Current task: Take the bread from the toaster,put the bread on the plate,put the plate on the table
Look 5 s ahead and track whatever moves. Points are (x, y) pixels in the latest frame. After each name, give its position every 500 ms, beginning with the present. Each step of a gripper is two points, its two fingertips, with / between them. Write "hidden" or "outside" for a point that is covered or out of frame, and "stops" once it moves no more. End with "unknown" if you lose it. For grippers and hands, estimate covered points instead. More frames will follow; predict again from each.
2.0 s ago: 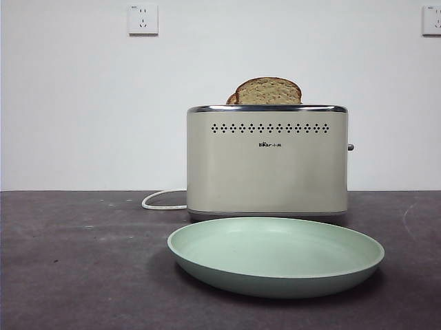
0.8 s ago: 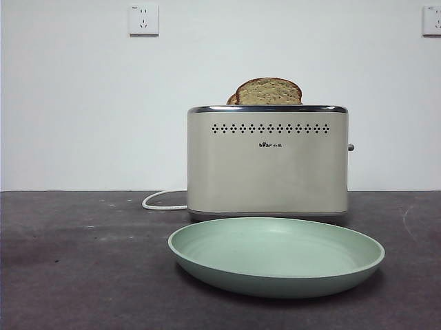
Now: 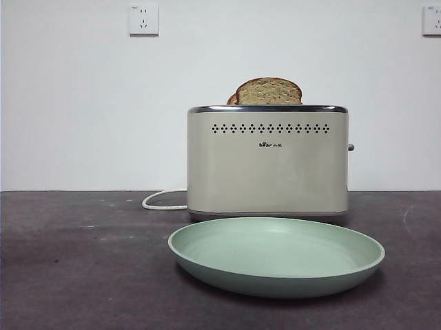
slice of bread: (268, 123) (268, 123) (268, 123) (268, 123) (268, 123) (268, 123) (268, 123) (269, 122) (271, 114) (264, 54) (228, 15)
left gripper: outside outside outside outside (185, 16)/(217, 0) (216, 62)/(251, 51) (231, 81)/(267, 77) (250, 91)/(271, 91) (257, 84)/(261, 84) (254, 24)/(258, 24) outside

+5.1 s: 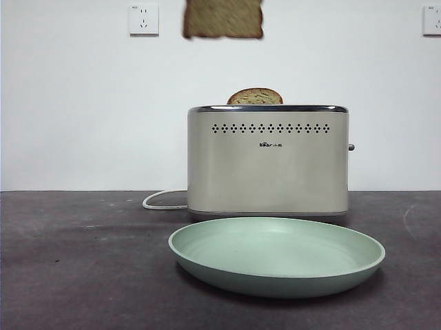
slice of bread: (223, 10) (202, 2) (143, 17) (120, 35) (113, 33) (112, 33) (122, 26) (182, 49) (203, 81) (194, 89) (230, 107)
pale green plate: (276, 256) (276, 256) (276, 256) (276, 256) (276, 256) (273, 257) (264, 233) (214, 124) (207, 113) (201, 108) (235, 118)
left gripper: outside outside outside outside outside outside outside outside (156, 48)/(190, 16) (134, 71)/(200, 5) outside
right gripper: outside outside outside (361, 112)/(414, 149) (342, 196)/(384, 218) (346, 235)/(362, 239) (338, 213)/(345, 212) (305, 116)/(314, 115) (300, 89)/(309, 89) (299, 90)/(308, 90) (324, 98)/(333, 98)

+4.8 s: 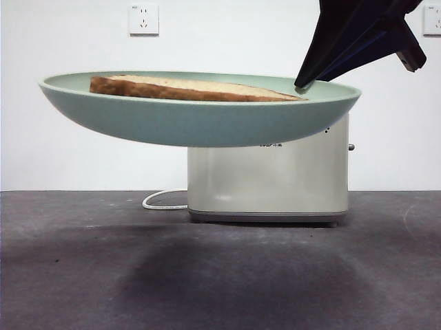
slice of bread: (194, 93) (273, 125) (300, 215) (298, 243) (302, 249) stops
pale green plate: (200, 107) (279, 132) (305, 218) (306, 249) (306, 255) stops
right gripper: (298, 90)/(307, 90) (356, 109)/(364, 108) (371, 185)/(379, 183) (376, 234)/(384, 234) (363, 236)/(393, 241) (359, 120)/(393, 139) outside outside outside outside outside

